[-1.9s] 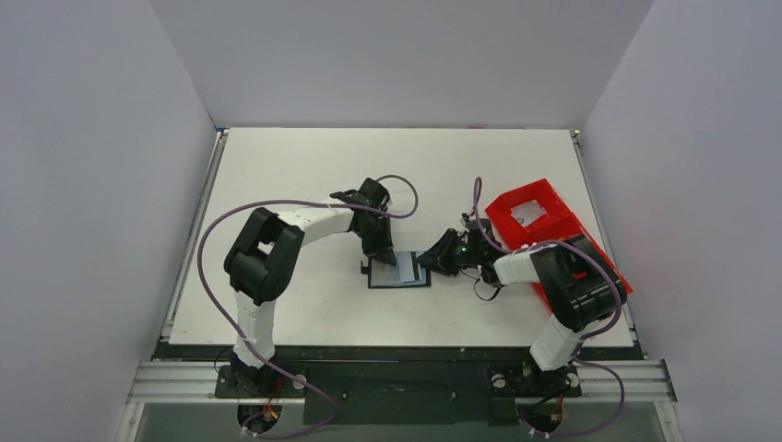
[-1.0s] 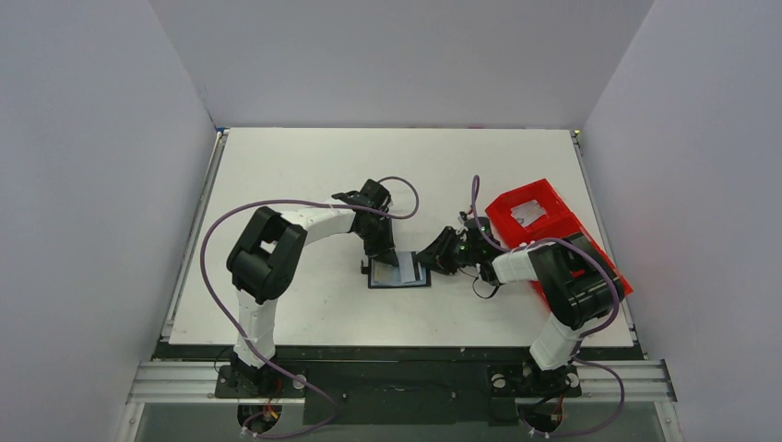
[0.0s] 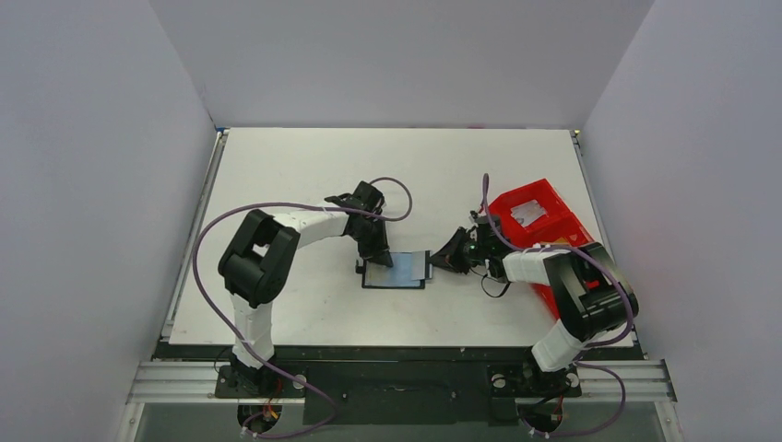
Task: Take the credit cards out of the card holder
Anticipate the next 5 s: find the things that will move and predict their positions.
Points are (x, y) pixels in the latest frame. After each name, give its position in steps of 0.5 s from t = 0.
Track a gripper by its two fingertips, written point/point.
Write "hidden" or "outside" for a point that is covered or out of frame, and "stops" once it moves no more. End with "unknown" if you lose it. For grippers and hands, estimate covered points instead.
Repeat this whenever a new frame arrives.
silver card with black stripe: (422, 265) (419, 254) (409, 232) (398, 224) (395, 224) (395, 212) (392, 211) (403, 218) (447, 207) hidden (521, 216)
left gripper: (389, 267)/(392, 265) (372, 252)/(383, 249) (376, 233)/(389, 227) (388, 218)/(398, 212) (391, 211)/(395, 207) (390, 200)/(393, 198) (388, 201)/(392, 198) (370, 216)/(381, 207) (354, 232)/(370, 224) (353, 239)/(369, 231) (353, 239)/(369, 232)
right gripper: (429, 259)/(431, 264) (426, 247)/(429, 251) (418, 225)/(420, 230) (406, 216)/(409, 222) (398, 216)/(404, 227) (389, 217)/(395, 228) (390, 220)/(396, 226) (399, 226)/(403, 229) (441, 213)/(445, 218) (511, 214)/(516, 217) (518, 214)/(524, 219)

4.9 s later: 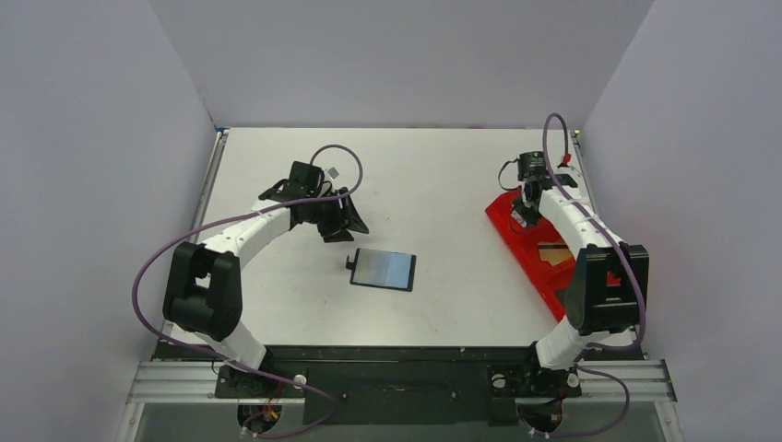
left gripper: (353, 239)/(369, 232) (353, 239)/(369, 232) (353, 239)/(369, 232) (353, 239)/(369, 232) (350, 242)/(365, 234) (328, 243)/(345, 234) (318, 250)/(336, 240) (318, 255)/(337, 246) (340, 259)/(357, 251) (362, 262)/(378, 255) (373, 260)/(390, 255)
right gripper: (518, 214)/(524, 219) (516, 215)/(525, 221) (516, 207)/(530, 218) (512, 197)/(532, 213) (473, 187)/(495, 205) (396, 239)/(420, 246) (368, 259)/(393, 262) (374, 264)/(389, 267) (386, 266)/(395, 268) stops

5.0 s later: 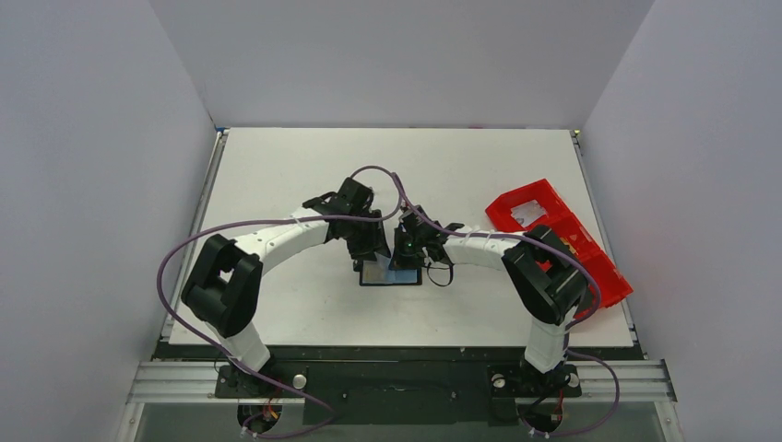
left gripper: (373, 260)/(390, 255) (366, 268)/(383, 263) (367, 269)/(383, 264) (376, 266)/(388, 262) (379, 266)/(385, 264) (380, 266)/(385, 265) (383, 265)/(390, 263) (392, 263)/(406, 259) (401, 261)/(416, 258) (409, 254)/(423, 251) (393, 250)/(408, 244)
right gripper: (391, 267)/(398, 269) (390, 267)/(397, 269) (390, 267)/(397, 269) (390, 267)/(397, 269) (390, 266)/(398, 268) (396, 256)/(405, 259) (410, 252)/(420, 257) (415, 249)/(426, 255) (428, 247)/(439, 254) (433, 246)/(443, 253) (427, 245)/(437, 252)

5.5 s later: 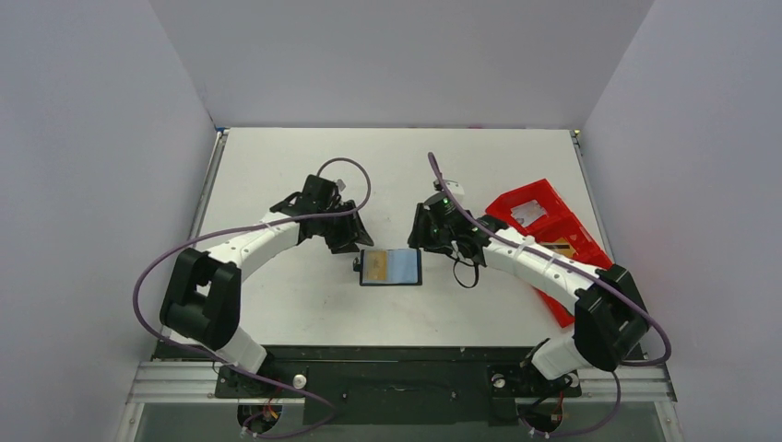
left gripper: (358, 252)/(373, 244) (351, 258)/(366, 251) (345, 264)/(359, 258) (355, 266)/(367, 261) (362, 267)/(371, 264) (363, 266)/(368, 264) stops
right gripper: (409, 243)/(420, 249) (393, 251)/(405, 255) (377, 259)/(389, 261) (383, 259)/(396, 264) (387, 259)/(401, 265) (386, 259)/(401, 265) (387, 260)/(401, 265) (388, 259)/(402, 265) (391, 260)/(403, 266) stops

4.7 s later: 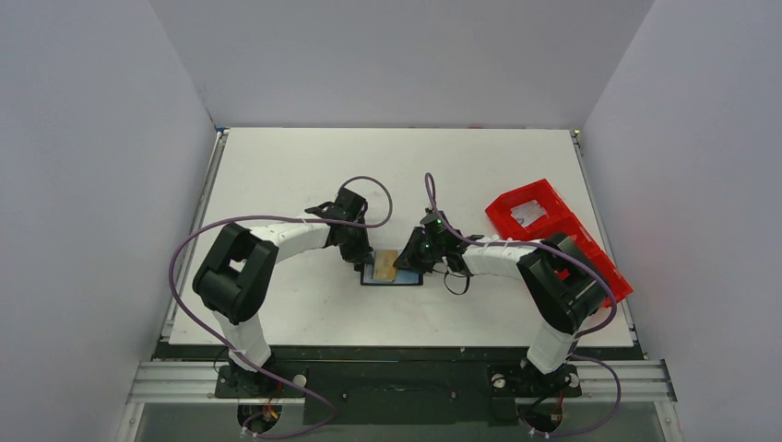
gold card: (386, 266) (386, 265) (386, 265) (389, 265) (389, 265) (389, 265) (389, 265) (393, 265) (400, 264) stops
right gripper: (393, 264)/(401, 269) (391, 265)/(399, 270) (391, 266)/(397, 270) (397, 264)/(402, 268) (399, 261)/(404, 267) (398, 261)/(404, 267) (396, 265)/(401, 269) (401, 266)/(406, 270) (412, 264)/(416, 269) (418, 263)/(424, 269) (412, 261)/(420, 267)

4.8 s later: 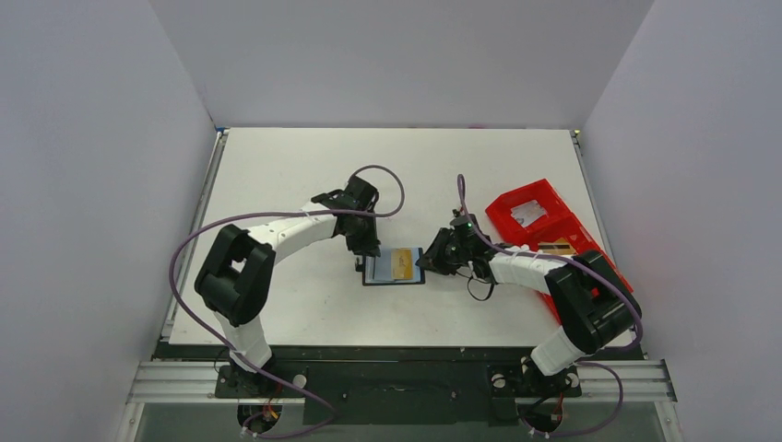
gold card: (403, 264) (403, 264) (403, 264) (403, 264) (403, 264) (403, 264) (404, 264) (409, 264) (420, 258) (419, 247) (404, 232)
left gripper: (374, 258)/(380, 255) (384, 264)/(389, 261) (386, 266)/(391, 264) (386, 266)/(391, 264) (386, 266)/(391, 264) (386, 266)/(391, 264) (388, 265)/(393, 263) (390, 265)/(394, 263) (388, 261)/(394, 259) (378, 236)/(389, 231) (379, 223)/(390, 217)
right gripper: (415, 263)/(423, 269) (406, 256)/(414, 264) (403, 260)/(413, 267) (403, 260)/(413, 267) (409, 258)/(418, 265) (405, 258)/(413, 265) (402, 259)/(409, 265) (408, 260)/(413, 265) (419, 256)/(423, 261) (418, 243)/(422, 248) (404, 228)/(408, 233)

